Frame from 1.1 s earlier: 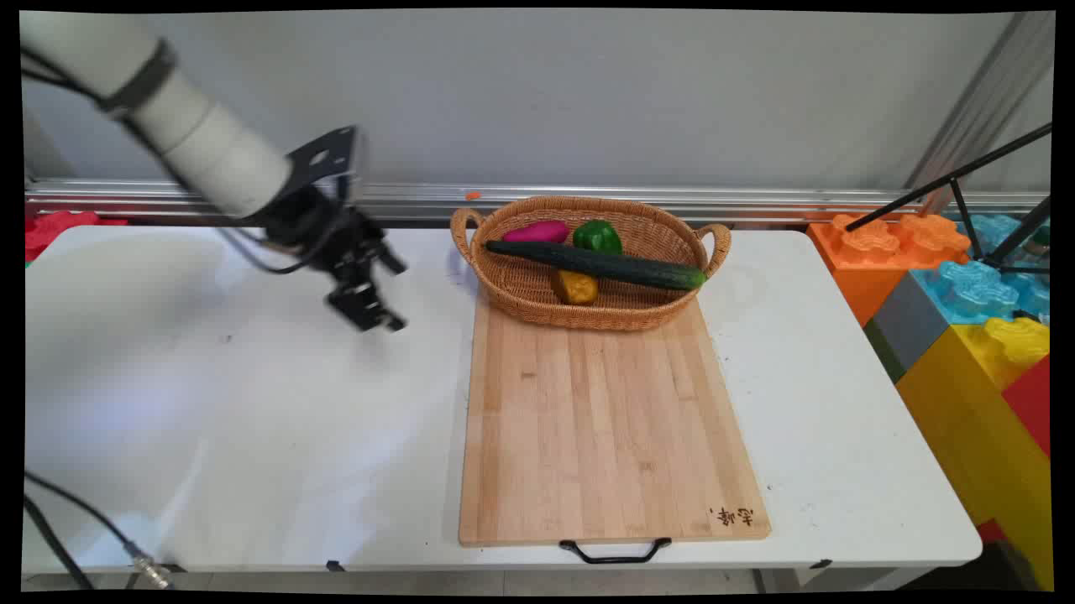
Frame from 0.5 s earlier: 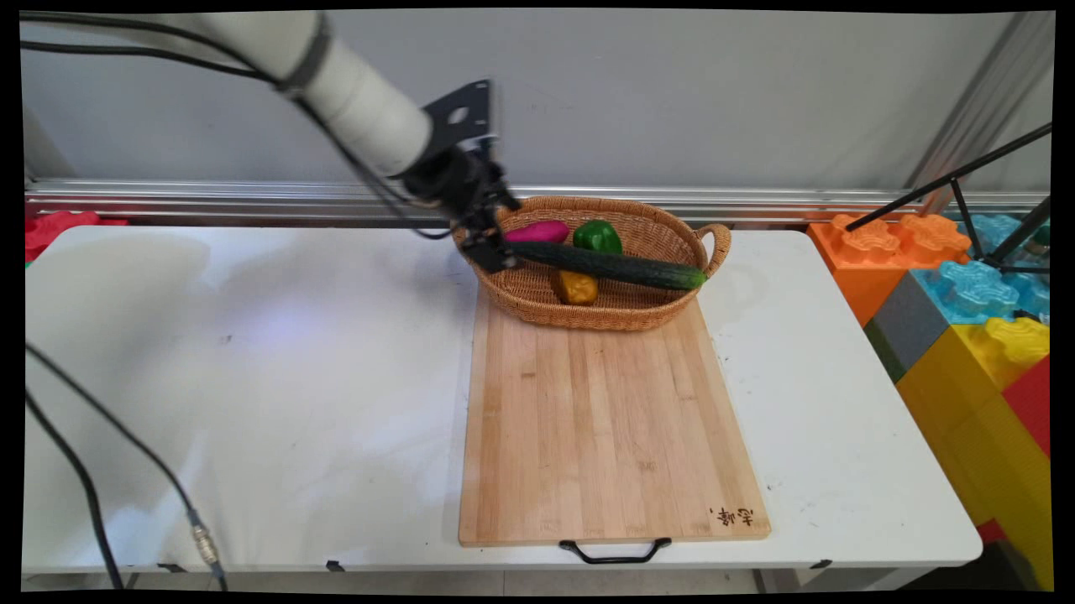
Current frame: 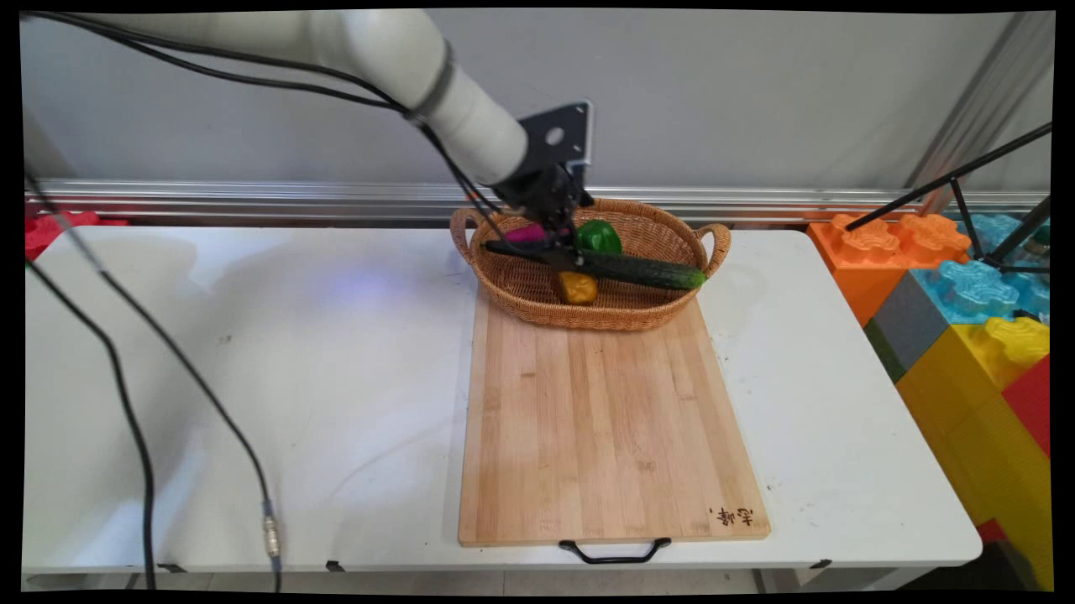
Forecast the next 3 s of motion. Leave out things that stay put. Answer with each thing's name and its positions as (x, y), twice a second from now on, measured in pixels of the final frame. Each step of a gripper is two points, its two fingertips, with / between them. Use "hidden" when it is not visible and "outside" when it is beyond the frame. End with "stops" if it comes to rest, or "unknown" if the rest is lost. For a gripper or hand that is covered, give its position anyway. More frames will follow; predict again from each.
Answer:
long dark green cucumber: (600, 263) (600, 263) (600, 262) (606, 249) (619, 237) (626, 279) (613, 316)
black robot gripper: (580, 260)/(590, 205) (597, 283)/(603, 241) (605, 279)/(610, 250) (612, 267)/(617, 239) (626, 255)/(629, 224) (637, 298)/(637, 263) (626, 333)/(627, 302)

